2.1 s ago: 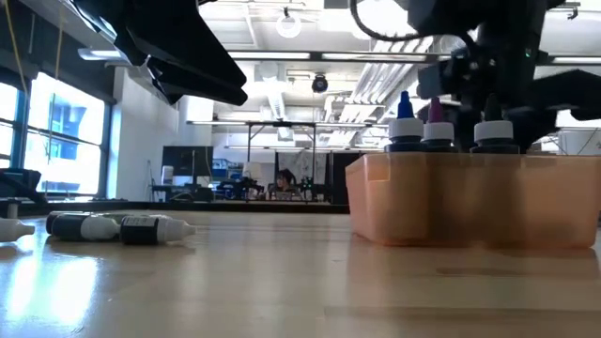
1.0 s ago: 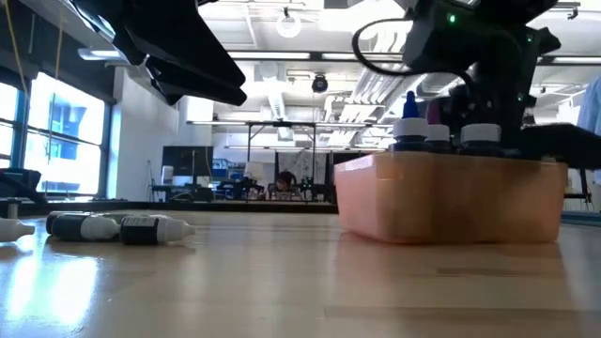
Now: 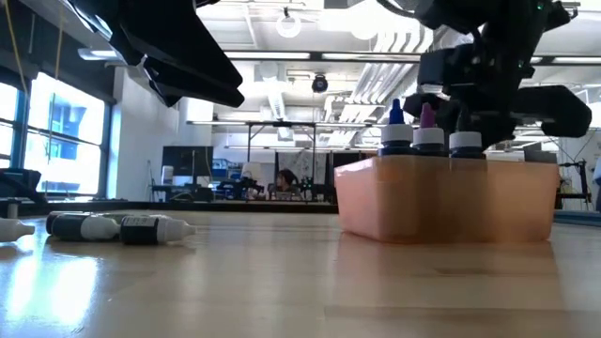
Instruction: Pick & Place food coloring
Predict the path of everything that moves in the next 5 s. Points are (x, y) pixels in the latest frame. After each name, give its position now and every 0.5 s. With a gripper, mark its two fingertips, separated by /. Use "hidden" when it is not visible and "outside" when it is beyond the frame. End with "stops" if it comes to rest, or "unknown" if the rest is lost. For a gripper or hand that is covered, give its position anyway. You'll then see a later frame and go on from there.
large black-capped bottle: (466, 177) (449, 177) (448, 178) (448, 180) (450, 179) (455, 178) (463, 176) stops
large pink-capped bottle: hidden hidden hidden hidden hidden (395, 133) (397, 107) (402, 117) (437, 137) (473, 157) (496, 171)
robot's right gripper: (443, 183)/(441, 183) (446, 218)/(425, 208) (447, 229)/(437, 225) (437, 200)/(431, 197) (429, 168)/(424, 166) (437, 143)/(432, 139) (431, 115)/(427, 110) (425, 99)/(420, 94) (457, 104)/(453, 100) (485, 117)/(481, 113) (490, 124)/(485, 120)

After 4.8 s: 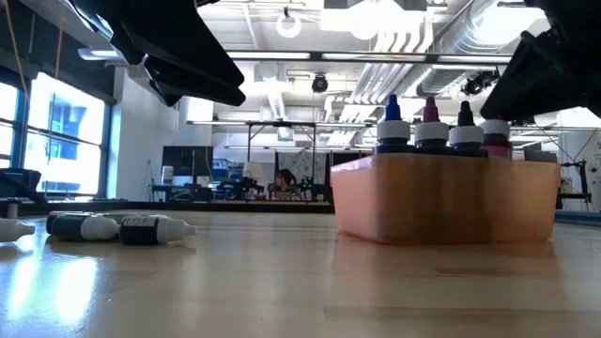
small white-capped bottle: (156, 230) (156, 230) (156, 230) (156, 230) (156, 230) (145, 229) (131, 228) (133, 228) stops
small white-capped bottle: (87, 227) (87, 227) (87, 227) (87, 227) (87, 227) (79, 227) (68, 226) stops
robot's left gripper: (246, 100)/(245, 83) (244, 102)/(243, 85) (250, 99)/(250, 83) (258, 46)/(254, 21) (197, 139)/(191, 128) (168, 219)/(159, 216) (175, 209)/(169, 209) (142, 189)/(142, 189) (133, 211)/(132, 215) (132, 235)/(131, 242) (139, 246)/(136, 252)
robot's right gripper: (485, 118)/(481, 114) (486, 121)/(478, 112) (461, 99)/(448, 78) (466, 127)/(458, 121) (430, 93)/(427, 92) (399, 96)/(400, 98) (404, 91)/(404, 94) (399, 80)/(402, 83) (397, 65)/(398, 72) stops

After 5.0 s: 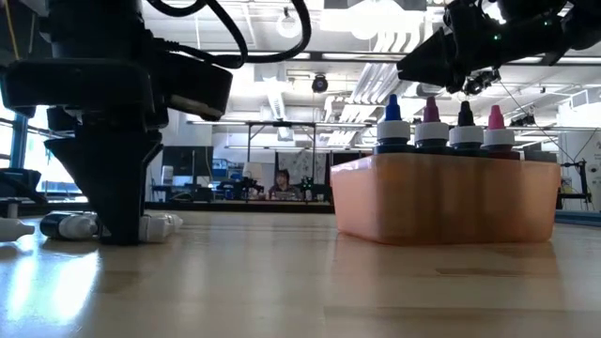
small white-capped bottle: (136, 229) (302, 139) hidden hidden hidden hidden hidden hidden hidden hidden hidden
robot's left gripper: (139, 246)/(136, 252) (311, 147)/(317, 145) (392, 155)/(397, 152) (394, 193)/(398, 192) (399, 166)/(404, 162) (289, 96)/(284, 81) (175, 116)/(165, 123) (153, 157)/(148, 157) (143, 163)/(150, 157) (163, 188)/(180, 181) (155, 201)/(175, 194)
robot's right gripper: (397, 65)/(398, 73) (397, 65)/(398, 73) (397, 68)/(398, 75) (397, 68)/(398, 75) (397, 69)/(398, 76) (398, 72)/(399, 79) (400, 81)/(401, 87) (400, 79)/(401, 86) (399, 80)/(400, 86) (397, 82)/(398, 89) (396, 83)/(398, 90)

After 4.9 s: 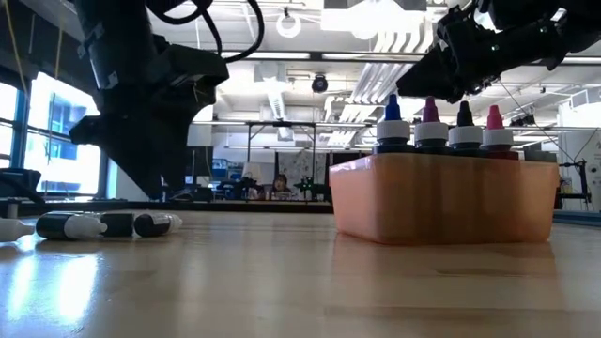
small white-capped bottle: (158, 224) (158, 224) (158, 224) (199, 198) (302, 132) (357, 125) (362, 150) hidden hidden hidden hidden
robot's left gripper: (159, 201)/(179, 194) (140, 240)/(161, 237) (146, 239)/(167, 237) (175, 228)/(185, 226) (300, 142)/(308, 138) (367, 145)/(374, 140) (363, 165)/(370, 161) (341, 126)/(350, 116) (201, 132)/(191, 120) (122, 210)/(112, 214) (121, 239)/(111, 245)

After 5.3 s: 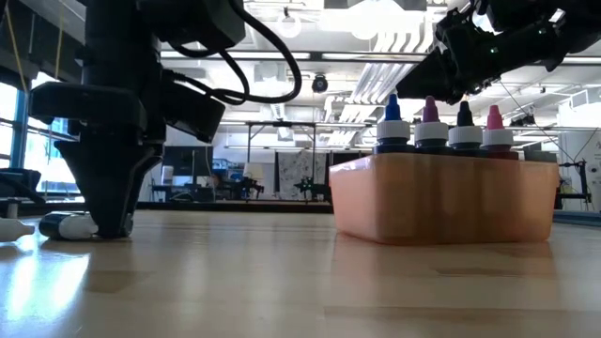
small white-capped bottle: (101, 224) (254, 151) (357, 94) hidden hidden hidden hidden hidden hidden hidden hidden
robot's left gripper: (125, 238)/(115, 244) (248, 178)/(249, 176) (386, 112)/(389, 108) (400, 175)/(404, 172) (406, 153)/(413, 146) (274, 75)/(272, 65) (163, 110)/(157, 101) (88, 168)/(85, 160) (86, 185)/(90, 177) (82, 190)/(86, 185) (69, 224)/(71, 226)

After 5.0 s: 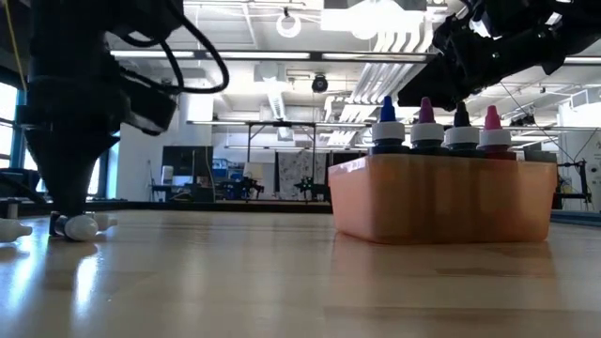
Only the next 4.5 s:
small white-capped bottle: (83, 223) (83, 223) (191, 188) (309, 145) (351, 111) hidden hidden hidden hidden hidden
robot's left gripper: (69, 224)/(71, 226) (70, 239)/(72, 244) (137, 232)/(141, 233) (321, 147)/(326, 142) (371, 130)/(376, 124) (392, 170)/(398, 167) (390, 158)/(400, 151) (173, 122)/(175, 116) (9, 79)/outside (38, 44)/(26, 41)
robot's right gripper: (398, 96)/(398, 102) (397, 97)/(397, 103) (396, 95)/(396, 101) (396, 95)/(396, 101) (396, 95)/(396, 100) (396, 96)/(396, 101) (396, 96)/(396, 102) (398, 99)/(397, 105) (395, 73)/(390, 84) (308, 44)/(302, 56)

